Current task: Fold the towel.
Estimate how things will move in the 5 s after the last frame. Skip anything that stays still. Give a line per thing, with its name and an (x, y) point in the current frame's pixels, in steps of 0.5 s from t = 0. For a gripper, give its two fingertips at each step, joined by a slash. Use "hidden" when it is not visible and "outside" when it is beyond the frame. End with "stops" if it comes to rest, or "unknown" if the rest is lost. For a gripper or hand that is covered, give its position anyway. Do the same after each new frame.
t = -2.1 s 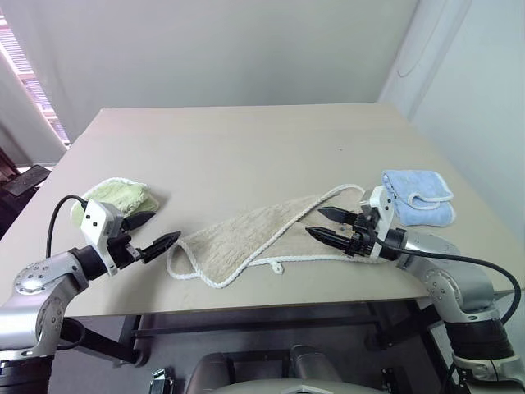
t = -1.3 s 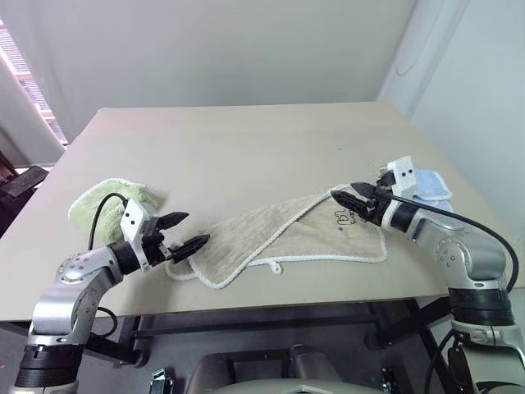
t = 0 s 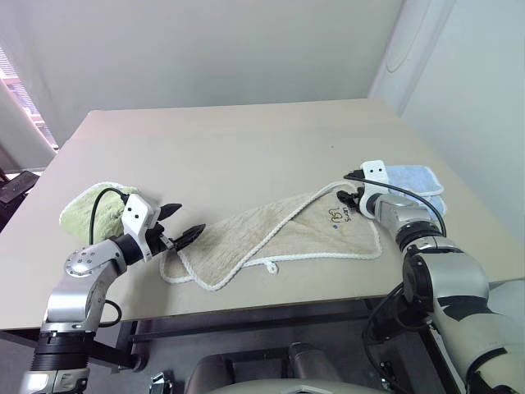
beige towel with white trim: (274, 233) (274, 232) (277, 212) (286, 174) (289, 154) (290, 153) (292, 154) (293, 154) (292, 157) (276, 175) (261, 145)
left gripper: (182, 205)/(206, 224) (176, 203)/(201, 222) (179, 218)/(202, 241) (199, 226)/(219, 253) (220, 225)/(237, 255) (243, 235)/(252, 269) (254, 240)/(259, 265) (253, 242)/(256, 253) (235, 222)/(236, 225) (171, 149)/(171, 152) (152, 100)/(152, 103)
right gripper: (356, 188)/(336, 193) (345, 186)/(339, 189) (343, 141)/(338, 143) (339, 76)/(335, 78) (328, 47)/(324, 49) (324, 46)/(320, 48) (325, 50)/(321, 52) (326, 53)/(322, 55) (329, 62)/(326, 64) (349, 88)/(345, 90) (361, 105)/(358, 107)

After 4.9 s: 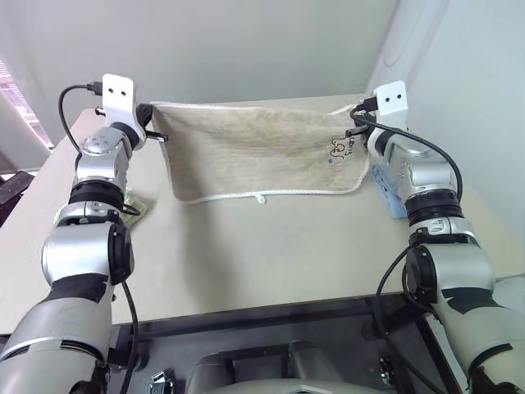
beige towel with white trim: (261, 151) (262, 122) (258, 202) (254, 221) (269, 212) (266, 225) (266, 225) (268, 225) (269, 203) (270, 167) (270, 131)
left gripper: (153, 104)/(153, 108) (149, 81)/(149, 85) (144, 172)/(144, 175) (140, 212)/(140, 215) (126, 202)/(126, 205) (147, 225)/(149, 231) (186, 250)/(194, 273) (196, 259)/(200, 276) (192, 228)/(193, 237) (180, 170)/(181, 176) (169, 111)/(168, 115)
right gripper: (358, 111)/(354, 113) (377, 80)/(372, 81) (354, 177)/(349, 178) (357, 203)/(353, 205) (372, 160)/(368, 161) (356, 172)/(352, 173) (345, 172)/(340, 172) (344, 174)/(340, 175) (352, 157)/(348, 158) (365, 123)/(361, 124) (377, 90)/(373, 90)

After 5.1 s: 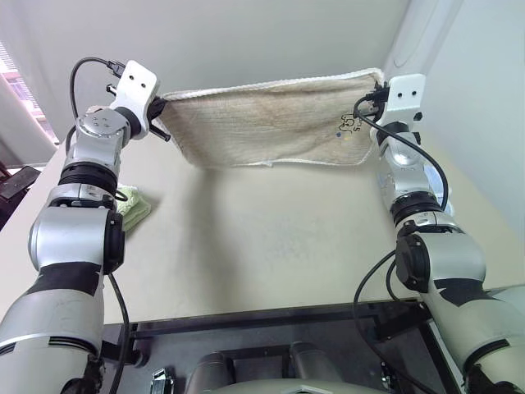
beige towel with white trim: (270, 124) (269, 169) (266, 219) (270, 224) (274, 225) (278, 225) stops
left gripper: (167, 99)/(166, 103) (161, 166)/(162, 170) (154, 235)/(157, 239) (169, 230)/(172, 234) (184, 213)/(187, 217) (195, 198)/(199, 204) (188, 187)/(199, 205) (187, 168)/(205, 191) (223, 194)/(237, 220) (233, 202)/(246, 228) (235, 205)/(249, 231)
right gripper: (380, 83)/(376, 84) (373, 140)/(369, 141) (371, 197)/(367, 198) (376, 202)/(372, 203) (378, 207)/(373, 208) (380, 209)/(372, 211) (393, 195)/(369, 202) (415, 187)/(388, 182) (396, 224)/(387, 208) (376, 242)/(371, 221) (373, 245)/(369, 221)

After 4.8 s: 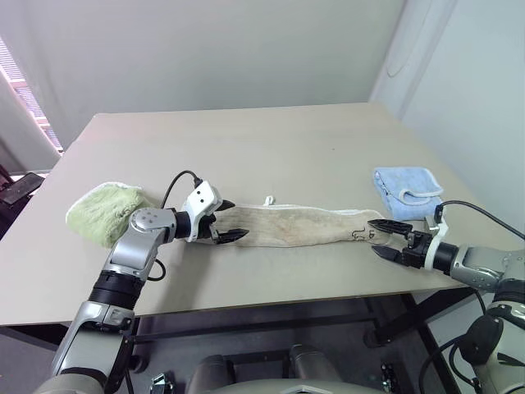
beige towel with white trim: (278, 225) (280, 225) (284, 225) (287, 224) (275, 223) (264, 223) (257, 222) stops
left gripper: (236, 205)/(249, 231) (234, 204)/(247, 230) (230, 204)/(244, 229) (223, 202)/(239, 226) (219, 202)/(235, 225) (214, 202)/(232, 224) (213, 200)/(231, 221) (217, 188)/(236, 209) (265, 195)/(272, 204) (282, 215)/(283, 218) (274, 217)/(275, 219)
right gripper: (371, 246)/(367, 222) (375, 242)/(372, 223) (378, 236)/(377, 232) (378, 229)/(376, 227) (340, 231)/(338, 231) (302, 234)/(300, 235) (279, 229)/(275, 234) (290, 200)/(280, 212) (301, 200)/(296, 207) (298, 211)/(297, 214) (292, 215)/(292, 218)

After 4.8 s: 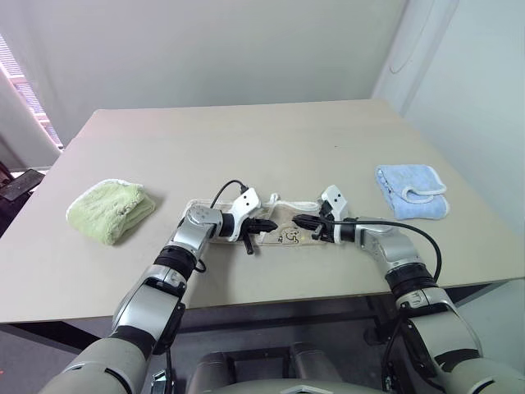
beige towel with white trim: (255, 222) (255, 222) (255, 222) (255, 222) (255, 222) (255, 222) (254, 222) (250, 223) (242, 224) (234, 226) (229, 228)
left gripper: (277, 225)/(278, 227) (270, 205)/(270, 207) (234, 198)/(234, 201) (193, 215)/(199, 210) (178, 239)/(194, 221) (184, 238)/(198, 222) (196, 236)/(202, 227) (195, 236)/(198, 232) (185, 241)/(195, 229) (172, 244)/(187, 226) (166, 241)/(175, 231)
right gripper: (293, 217)/(292, 220) (292, 213)/(291, 216) (287, 213)/(286, 215) (280, 215)/(279, 217) (276, 216)/(275, 219) (277, 216)/(277, 219) (280, 216)/(279, 219) (281, 219)/(281, 221) (280, 221)/(279, 224) stops

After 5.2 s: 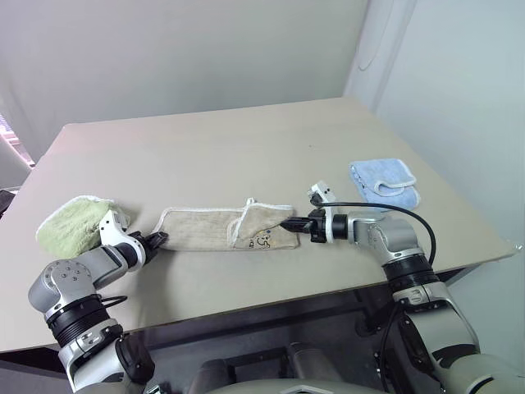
beige towel with white trim: (228, 228) (236, 227) (244, 226) (256, 222) (266, 220) (275, 222) stops
left gripper: (166, 239)/(169, 235) (178, 231)/(180, 227) (189, 222)/(192, 218) (216, 213)/(217, 210) (251, 213)/(253, 211) (289, 221)/(291, 225) (296, 221)/(305, 234) (290, 209)/(300, 229) (256, 183)/(265, 199) (271, 221)/(272, 223) (268, 223)/(269, 226)
right gripper: (281, 223)/(280, 226) (281, 223)/(281, 225) (282, 222)/(281, 225) (292, 218)/(291, 221) (305, 223)/(304, 225) (312, 231)/(311, 233) (315, 233)/(314, 235) (315, 224)/(314, 227) (300, 196)/(299, 198) (280, 211)/(279, 213) (275, 228)/(274, 231)

